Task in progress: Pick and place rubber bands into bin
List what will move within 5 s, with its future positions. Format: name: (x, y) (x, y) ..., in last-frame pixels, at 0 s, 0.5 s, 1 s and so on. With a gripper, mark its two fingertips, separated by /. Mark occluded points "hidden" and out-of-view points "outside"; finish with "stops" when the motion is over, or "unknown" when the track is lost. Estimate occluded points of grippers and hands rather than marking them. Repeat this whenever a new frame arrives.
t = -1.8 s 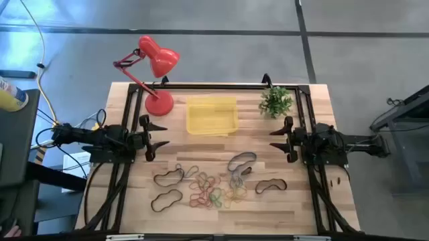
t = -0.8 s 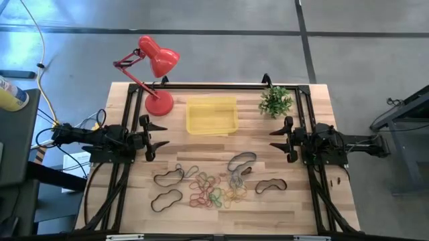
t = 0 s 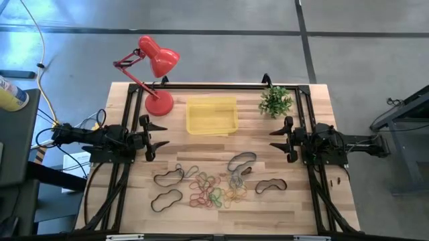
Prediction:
robot's left gripper: (168, 131)/(170, 142) (164, 122)/(165, 133) (165, 127)/(164, 138) (165, 128)/(162, 138) (169, 133)/(168, 141) (170, 141)/(167, 149) (170, 167)/(166, 174) (170, 170)/(168, 176) (168, 169)/(167, 175) (169, 171)/(169, 176) (170, 172)/(170, 173)
robot's right gripper: (269, 144)/(269, 135) (269, 144)/(269, 135) (277, 124)/(274, 120) (282, 120)/(278, 117) (286, 121)/(281, 117) (265, 133)/(262, 126) (243, 149)/(243, 141) (245, 148)/(245, 140) (247, 147)/(248, 138) (250, 144)/(251, 135) (250, 142)/(251, 133)

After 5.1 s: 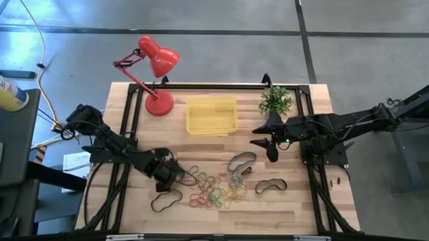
black rubber band: (170, 177) (183, 152) (194, 123) (201, 115) (205, 118) stops
robot's left gripper: (171, 171)/(171, 171) (187, 149)/(187, 149) (199, 112)/(199, 112) (203, 108)/(203, 108) (203, 108)/(204, 113) (204, 113)/(204, 118) (198, 139)/(197, 144) (179, 151)/(178, 157) stops
robot's right gripper: (250, 142)/(251, 133) (250, 141)/(251, 132) (250, 138)/(252, 130) (250, 137)/(252, 128) (250, 136)/(252, 128) (251, 136)/(253, 128) (254, 156)/(255, 149) (276, 178)/(276, 172) (279, 178)/(279, 172) (278, 183)/(278, 177) (277, 185)/(278, 179)

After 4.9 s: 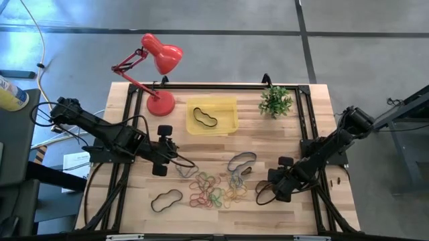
black rubber band: (271, 185) (270, 185) (261, 180) (245, 152) (230, 130) (215, 119) (207, 113) (208, 115) stops
robot's left gripper: (179, 148)/(178, 154) (179, 148)/(178, 154) (179, 147)/(179, 153) (179, 146)/(179, 152) (181, 147)/(181, 153) (181, 145)/(181, 151) (181, 143)/(181, 149) (181, 142)/(181, 148) (181, 148)/(180, 154) (167, 176)/(165, 182) (167, 190)/(165, 196)
robot's right gripper: (277, 185)/(278, 179) (276, 184)/(276, 183) (260, 177)/(260, 177) (239, 144)/(239, 144) (229, 107)/(229, 107) (211, 105)/(211, 105) (201, 107)/(201, 107) (201, 113)/(202, 110) (204, 119)/(206, 111) (227, 140)/(226, 131) (247, 154)/(247, 145)

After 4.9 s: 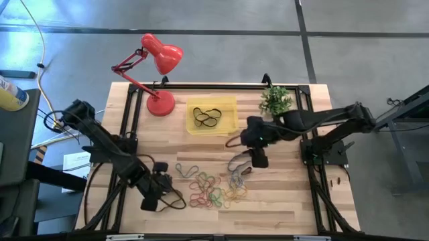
black rubber band: (166, 200) (166, 200) (166, 200) (170, 194) (179, 175) (190, 150) (200, 125) (202, 121) stops
robot's left gripper: (167, 189)/(165, 195) (165, 190)/(165, 196) (165, 190)/(164, 196) (168, 189)/(168, 189) (186, 160)/(186, 160) (197, 120)/(197, 120) (200, 109)/(200, 109) (204, 110)/(205, 114) (206, 120)/(205, 128) (191, 131)/(190, 139) (182, 137)/(182, 145)
robot's right gripper: (244, 153)/(243, 144) (252, 156)/(253, 146) (254, 154)/(255, 144) (254, 152)/(254, 143) (254, 152)/(255, 144) (251, 146)/(253, 138) (248, 143)/(250, 136) (247, 143)/(250, 137) (254, 168)/(255, 162) (251, 179)/(251, 174) (250, 178)/(249, 173)

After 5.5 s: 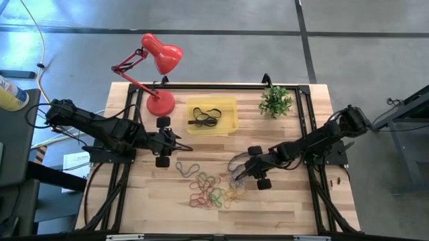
small black rubber band: (246, 171) hidden hidden (236, 133) hidden hidden hidden (202, 118) stops
robot's left gripper: (181, 139)/(181, 146) (181, 139)/(181, 147) (181, 139)/(181, 147) (181, 138)/(181, 146) (184, 136)/(184, 144) (185, 135)/(185, 143) (185, 135)/(185, 143) (182, 143)/(181, 151) (188, 160)/(185, 167) (205, 157)/(203, 164) (228, 154)/(225, 161)
robot's right gripper: (249, 175)/(248, 172) (249, 176)/(248, 172) (248, 172)/(247, 172) (238, 149)/(238, 149) (217, 116)/(217, 115) (202, 113)/(202, 113) (200, 115)/(200, 114) (206, 126)/(206, 118) (230, 147)/(229, 138) (251, 156)/(252, 148) (262, 163)/(266, 156)

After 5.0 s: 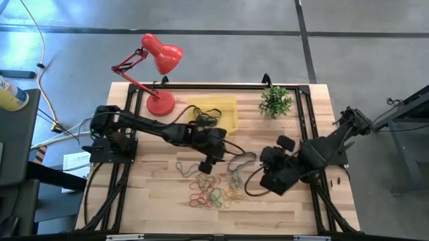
thin gray rubber band: (188, 169) (188, 169) (188, 169) (188, 169) (187, 169) (187, 169) (192, 160) (204, 140) (215, 119) (223, 109) (229, 102)
robot's left gripper: (228, 154)/(225, 161) (200, 159)/(196, 164) (195, 159)/(193, 165) (197, 163)/(194, 169) (196, 166)/(195, 167) (197, 162)/(197, 162) (201, 156)/(201, 156) (209, 142)/(209, 142) (216, 115)/(216, 115) (223, 102)/(223, 102) (232, 97)/(232, 97)
robot's right gripper: (262, 163)/(266, 156) (256, 169)/(259, 163) (254, 163)/(257, 156) (253, 159)/(256, 153) (254, 159)/(256, 153) (253, 158)/(256, 152) stops

